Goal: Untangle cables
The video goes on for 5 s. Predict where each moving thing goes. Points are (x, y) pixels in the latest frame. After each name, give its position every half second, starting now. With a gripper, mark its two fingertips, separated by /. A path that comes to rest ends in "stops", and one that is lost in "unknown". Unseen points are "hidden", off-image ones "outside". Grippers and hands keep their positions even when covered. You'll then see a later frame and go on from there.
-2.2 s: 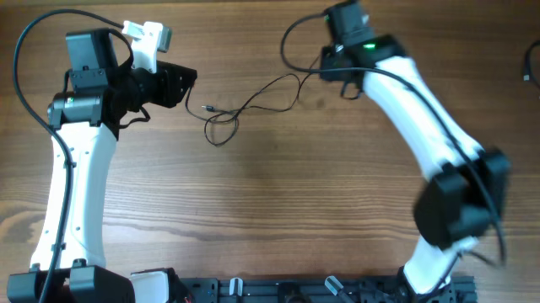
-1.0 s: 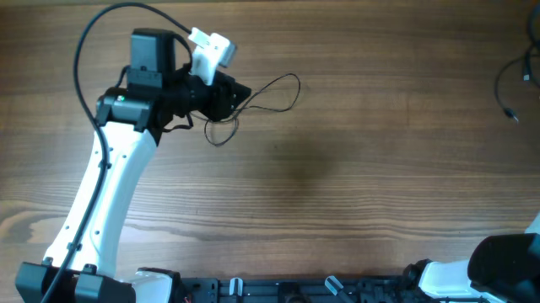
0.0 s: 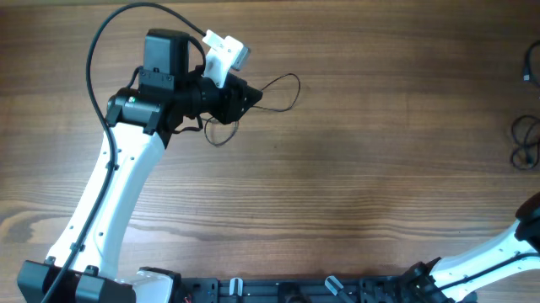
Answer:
black cable: (527, 143) (528, 146) (527, 155) (527, 156) (525, 159) (520, 163) (527, 155) (532, 151) stops
robot's left gripper: (248, 85)/(261, 95) (261, 87)/(274, 99) (259, 87)/(273, 98) (259, 87)/(273, 98) (259, 87)/(273, 98) (259, 85)/(274, 97) (281, 96)/(295, 110) (284, 97)/(297, 112) (238, 60)/(265, 80) (161, 55)/(204, 67) (123, 76)/(169, 79)
robot's right gripper: outside outside outside (536, 131)/outside (538, 140)/outside outside outside outside outside (400, 59)/(443, 73) (298, 67)/(339, 60)

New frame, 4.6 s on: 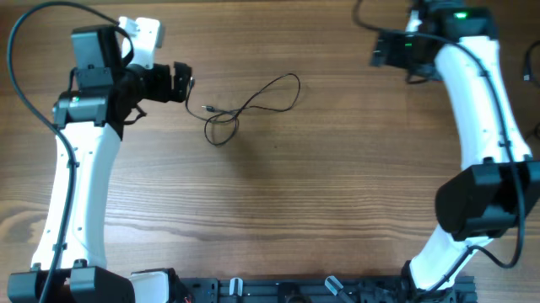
thin black USB cable: (241, 110) (241, 110) (241, 110) (240, 110) (235, 111) (277, 111) (319, 110) (373, 117) (421, 121) (510, 143) (536, 163)
robot's left gripper: (147, 62)/(191, 72) (122, 77)/(168, 78) (123, 83)/(168, 82) (126, 83)/(171, 83) (126, 83)/(171, 83) (132, 83)/(176, 83) (144, 89)/(185, 88) (152, 89)/(191, 87) (177, 84)/(217, 89) (193, 82)/(232, 93) (200, 91)/(237, 106)
robot's right gripper: (374, 59)/(417, 68) (293, 72)/(333, 62) (278, 86)/(312, 74) (270, 88)/(301, 77) (284, 82)/(284, 82) (299, 60)/(299, 60) (342, 67)/(343, 67) (409, 65)/(410, 65) (477, 65)/(478, 66) outside outside

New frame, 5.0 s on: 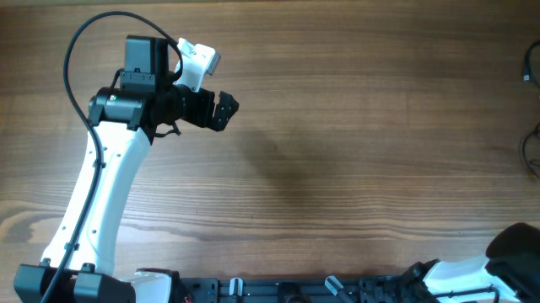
robot's left gripper: (200, 91)/(237, 106) (199, 87)/(236, 104) (213, 89)/(249, 109) (226, 84)/(261, 107) (226, 83)/(261, 107) (226, 84)/(261, 107) (223, 86)/(259, 109) (209, 83)/(247, 104) (193, 70)/(234, 89) (170, 70)/(219, 86) (157, 79)/(208, 83)
robot's right gripper: outside outside outside outside outside outside outside outside (515, 57)/outside (487, 48)/outside (403, 74)/(459, 78)

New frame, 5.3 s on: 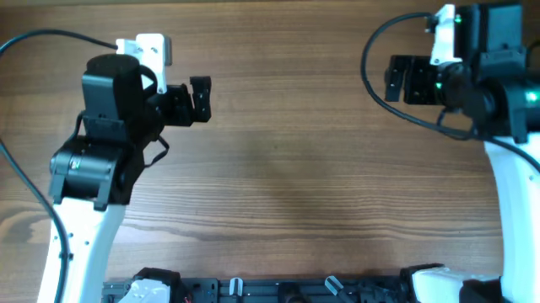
robot's left gripper: (159, 76)/(209, 79) (175, 57)/(223, 63) (186, 73)/(228, 78) (188, 75)/(229, 79) (188, 74)/(229, 78) (187, 72)/(229, 77) (187, 72)/(229, 77) (187, 73)/(229, 77) (187, 74)/(229, 78) (183, 66)/(226, 67) (169, 119)/(211, 117)
robot's right gripper: (385, 75)/(438, 76) (349, 48)/(397, 47) (343, 80)/(387, 80) (343, 76)/(386, 75) stops

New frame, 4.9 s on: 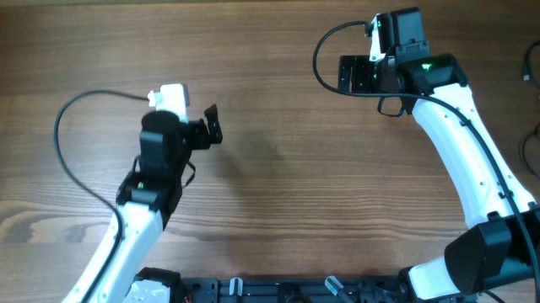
robot's left gripper: (172, 110)/(214, 108) (155, 145)/(197, 141) (142, 156)/(184, 150) (131, 159)/(173, 151) (129, 157)/(172, 150) (138, 164)/(179, 156) stops

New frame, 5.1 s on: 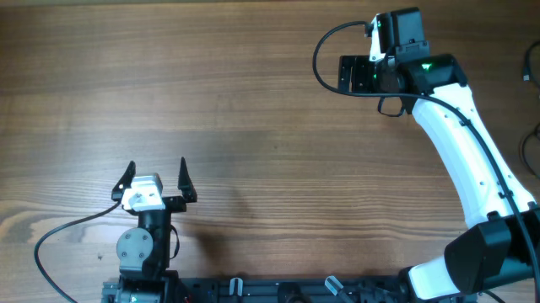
robot's right gripper: (341, 74)/(384, 73) (348, 73)/(393, 72) (362, 92)/(408, 92) (384, 127)/(428, 130) (382, 147)/(425, 148) (386, 153)/(428, 153) (391, 155)/(434, 155) stops

